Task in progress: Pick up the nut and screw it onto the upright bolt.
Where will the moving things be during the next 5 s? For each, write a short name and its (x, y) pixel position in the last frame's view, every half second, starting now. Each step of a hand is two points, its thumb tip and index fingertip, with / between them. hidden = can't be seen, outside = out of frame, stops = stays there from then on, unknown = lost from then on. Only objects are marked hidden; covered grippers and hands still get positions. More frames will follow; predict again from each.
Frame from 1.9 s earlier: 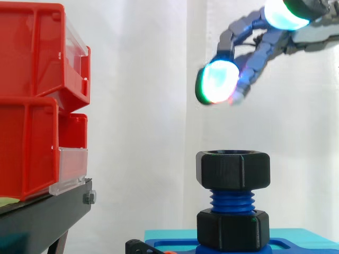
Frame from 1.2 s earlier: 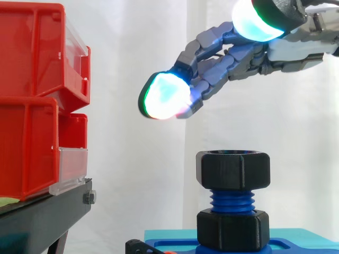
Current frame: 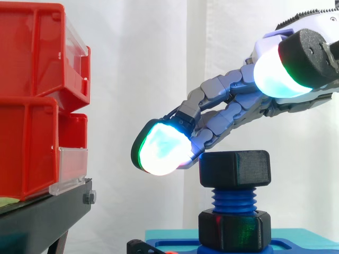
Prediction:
black hex nut: (235, 169) (236, 171) (233, 172) (231, 173) (231, 173) (231, 173) (233, 173) (235, 173) (232, 174) stops
robot hand with glowing fingertips: (258, 84)/(155, 173) (261, 101)/(192, 188) (262, 79)/(224, 162) (258, 67)/(227, 149) (247, 71)/(188, 152) (244, 78)/(172, 162) (253, 91)/(190, 176) (258, 105)/(216, 178) (259, 106)/(241, 165) (250, 91)/(226, 149) (235, 82)/(165, 145)

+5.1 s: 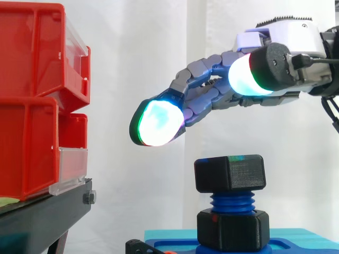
robot hand with glowing fingertips: (232, 80)/(153, 144) (238, 99)/(161, 164) (243, 104)/(170, 173) (245, 106)/(198, 176) (246, 112)/(235, 173) (243, 96)/(215, 159) (250, 61)/(163, 129) (265, 66)/(155, 139) (268, 79)/(157, 153) (265, 88)/(158, 160) (270, 95)/(165, 169)

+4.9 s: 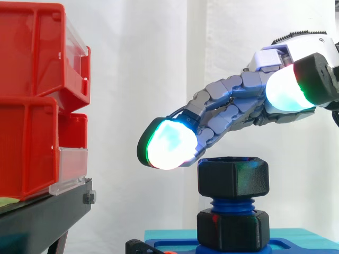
robot hand with glowing fingertips: (269, 94)/(163, 168) (272, 99)/(173, 175) (273, 104)/(192, 182) (272, 108)/(216, 186) (275, 112)/(224, 179) (266, 98)/(200, 160) (257, 84)/(177, 141) (254, 80)/(160, 134) (265, 102)/(168, 159) (269, 113)/(173, 173) (271, 116)/(199, 177)

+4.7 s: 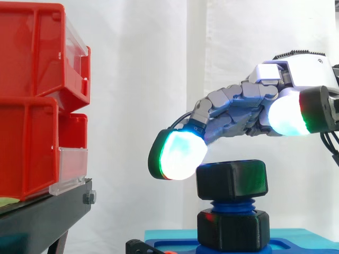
robot hand with glowing fingertips: (271, 117)/(175, 178) (271, 115)/(215, 176) (270, 112)/(255, 175) (259, 59)/(199, 126) (252, 46)/(160, 117) (262, 99)/(169, 168) (266, 107)/(180, 179) (269, 113)/(192, 188) (267, 111)/(216, 187) (263, 100)/(251, 165) (257, 56)/(218, 130)

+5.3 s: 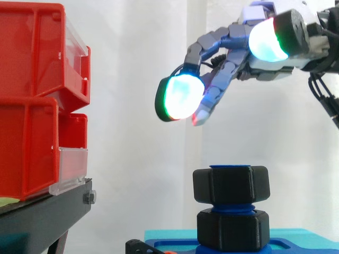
robot hand with glowing fingertips: (252, 43)/(180, 117) (259, 80)/(175, 150) (272, 103)/(188, 176) (272, 104)/(220, 174) (272, 104)/(253, 173) (263, 66)/(234, 139) (251, 42)/(184, 118) (254, 68)/(167, 139) (265, 103)/(176, 173) (269, 111)/(176, 178) (273, 118)/(177, 183)

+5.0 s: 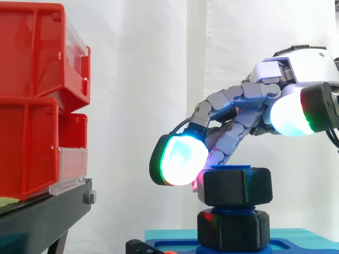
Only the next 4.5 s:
robot hand with glowing fingertips: (273, 118)/(177, 183) (271, 118)/(185, 185) (270, 119)/(204, 190) (264, 90)/(203, 160) (259, 60)/(201, 130) (256, 56)/(188, 122) (261, 88)/(172, 149) (267, 110)/(177, 170) (268, 117)/(178, 176) (269, 122)/(181, 180)

